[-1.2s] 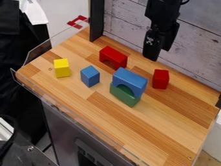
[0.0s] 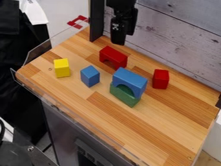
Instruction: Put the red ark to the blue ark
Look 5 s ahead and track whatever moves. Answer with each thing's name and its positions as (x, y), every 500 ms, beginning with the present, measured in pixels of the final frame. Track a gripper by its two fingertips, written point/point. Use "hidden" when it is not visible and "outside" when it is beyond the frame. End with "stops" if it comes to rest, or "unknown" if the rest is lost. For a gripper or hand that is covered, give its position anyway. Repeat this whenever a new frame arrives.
red arch block: (113, 58) (113, 58) (113, 58) (112, 59) (112, 59) (114, 43) (119, 23) (123, 33) (126, 54) (133, 57) (133, 63)
black robot gripper: (117, 44)/(129, 34) (110, 50)/(121, 40) (106, 57)/(118, 47) (105, 63)/(116, 53) (106, 65)/(114, 57) (109, 49)/(116, 41) (113, 29)/(121, 21) (116, 38)/(125, 30) (118, 59)/(128, 51) (125, 62)/(135, 53) (126, 67)/(136, 59)

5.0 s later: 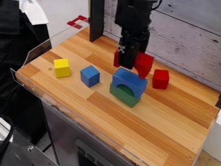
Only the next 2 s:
red arch block: (133, 63) (130, 64) (129, 66) (129, 69) (128, 71)
black robot gripper: (126, 67)/(136, 59) (123, 68)/(133, 59) (122, 70)/(132, 62) (122, 73)/(131, 64) (122, 76)/(131, 67)

